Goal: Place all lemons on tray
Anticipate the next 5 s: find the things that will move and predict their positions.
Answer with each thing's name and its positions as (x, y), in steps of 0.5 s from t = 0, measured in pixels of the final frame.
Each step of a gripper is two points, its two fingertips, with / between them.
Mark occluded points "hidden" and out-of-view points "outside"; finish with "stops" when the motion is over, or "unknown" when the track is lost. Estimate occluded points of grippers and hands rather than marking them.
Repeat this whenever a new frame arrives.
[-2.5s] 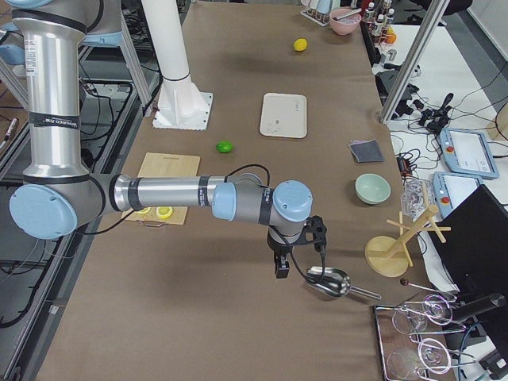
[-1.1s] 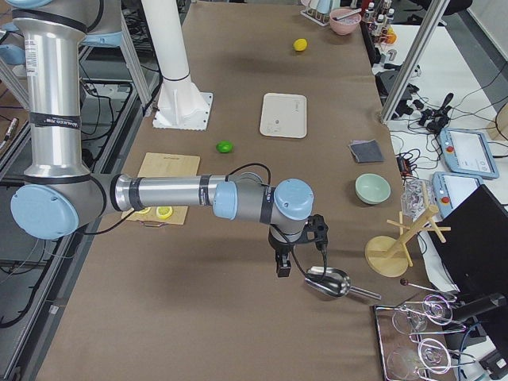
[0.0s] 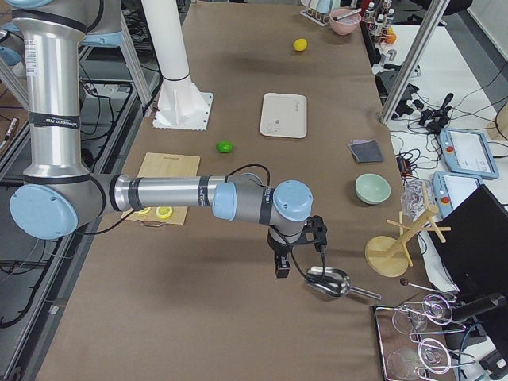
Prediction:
robot's left gripper: outside outside outside outside outside outside outside (301, 4)/(302, 11) (302, 18)/(305, 26) (302, 26)/(306, 33) (300, 36)/(304, 42)
robot's right gripper: (276, 242)/(279, 271) (276, 242)/(279, 271) (276, 242)/(279, 271) (276, 242)/(279, 271) (277, 241)/(280, 269) (282, 231)/(287, 259) (288, 218)/(297, 244) (286, 214)/(294, 240) (284, 188)/(289, 214) (278, 159)/(280, 183) (271, 144)/(271, 166)

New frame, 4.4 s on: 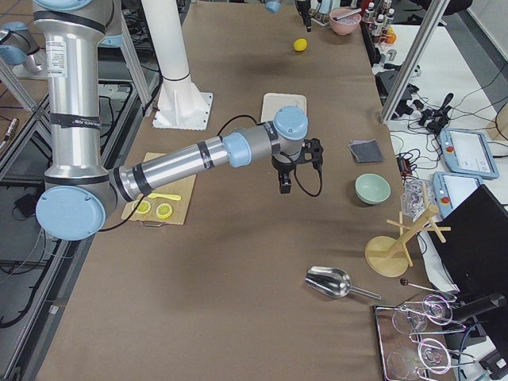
yellow lemon: (300, 44) (300, 44) (300, 44) (300, 44) (304, 41) (308, 37) (312, 33) (315, 42) (316, 47) (315, 52) (311, 59)
robot's left gripper: (302, 25)/(306, 32) (301, 33)/(304, 40) (298, 39)/(302, 46) (295, 43)/(298, 51) (295, 45)/(297, 50) (299, 36)/(303, 39) (305, 35)/(309, 39) (308, 45)/(311, 49) (310, 50)/(313, 54) (310, 50)/(313, 55) (307, 57)/(310, 62)
robot's right gripper: (280, 165)/(283, 190) (273, 146)/(273, 169) (269, 139)/(268, 161) (271, 134)/(269, 155) (271, 128)/(270, 149) (267, 122)/(266, 141) (253, 118)/(252, 136) (237, 122)/(237, 138) (228, 131)/(228, 146) (226, 138)/(226, 151) (226, 143)/(226, 151)

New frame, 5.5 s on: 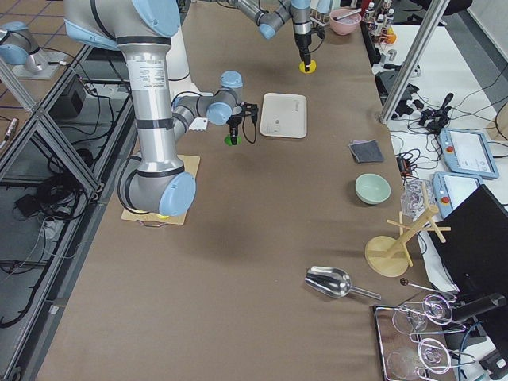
yellow lemon: (307, 66) (297, 79) (288, 93) hidden hidden hidden hidden hidden hidden (285, 100) (285, 100)
green lemon: (232, 140) (247, 128) (263, 117) (270, 117) (275, 119) (279, 121) (281, 122) (281, 122) hidden hidden (281, 122)
robot's left gripper: (302, 67)/(304, 72) (293, 81)/(294, 86) (282, 95)/(284, 100) (280, 95)/(283, 102) (287, 87)/(289, 93) (298, 67)/(300, 72) (306, 59)/(307, 64) (309, 53)/(308, 59) (309, 41)/(308, 48) (302, 37)/(300, 44) (300, 15)/(297, 23)
robot's right gripper: (234, 136)/(234, 145) (250, 119)/(250, 128) (266, 112)/(266, 121) (274, 109)/(274, 117) (281, 111)/(281, 119) (282, 116)/(281, 124) (284, 116)/(283, 127) (296, 103)/(294, 119) (305, 120)/(307, 137) (313, 149)/(316, 168) (302, 200)/(309, 223)

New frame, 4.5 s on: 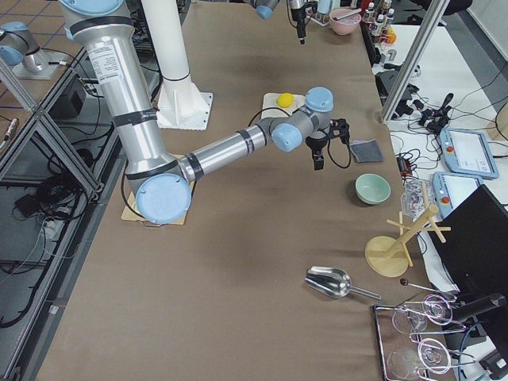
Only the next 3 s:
robot's left gripper: (301, 37)/(300, 44) (300, 14)/(297, 22) outside outside stops
robot's right gripper: (312, 150)/(316, 169) (302, 201)/(309, 224) (273, 242)/(277, 269) (261, 249)/(262, 277) stops

